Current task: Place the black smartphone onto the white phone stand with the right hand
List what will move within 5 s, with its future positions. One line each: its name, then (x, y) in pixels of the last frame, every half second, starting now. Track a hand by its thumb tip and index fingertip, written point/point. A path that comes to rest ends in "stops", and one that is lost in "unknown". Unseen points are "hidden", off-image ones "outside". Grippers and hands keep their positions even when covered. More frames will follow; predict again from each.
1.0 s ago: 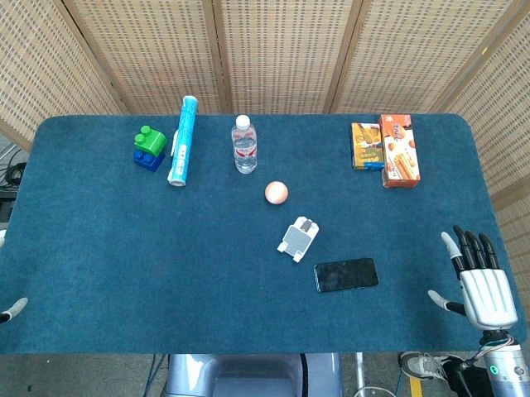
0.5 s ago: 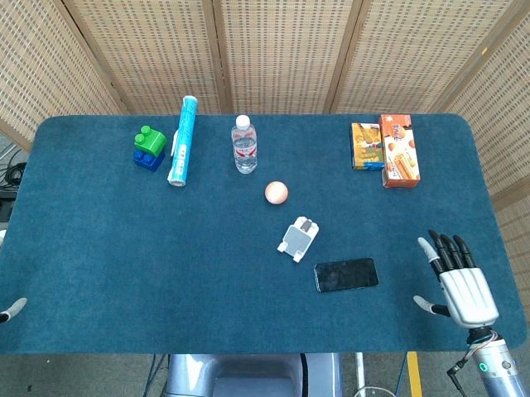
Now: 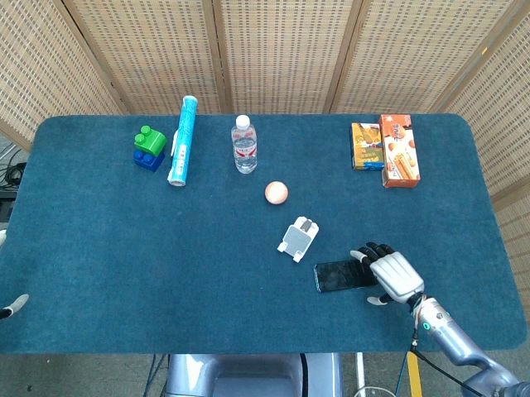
black smartphone: (346, 275) (346, 275) (346, 275) (347, 276) (348, 281) (344, 263) (319, 251) (311, 237) stops
right robot hand: (369, 299)/(352, 253) (355, 294)/(340, 255) (357, 292)/(341, 256) (358, 292)/(343, 258) (359, 295)/(347, 263) (357, 279)/(337, 246) (332, 265)/(308, 240) (313, 250)/(290, 229) stops

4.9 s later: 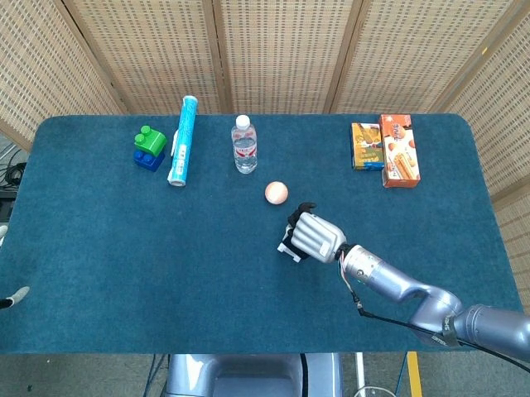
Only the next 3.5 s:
right robot hand: (314, 249)/(287, 230) (314, 248)/(287, 230) (314, 248)/(287, 229) (313, 246)/(286, 228) (310, 246)/(282, 229) (310, 246)/(277, 225) (314, 243)/(280, 215) (326, 233)/(302, 201)

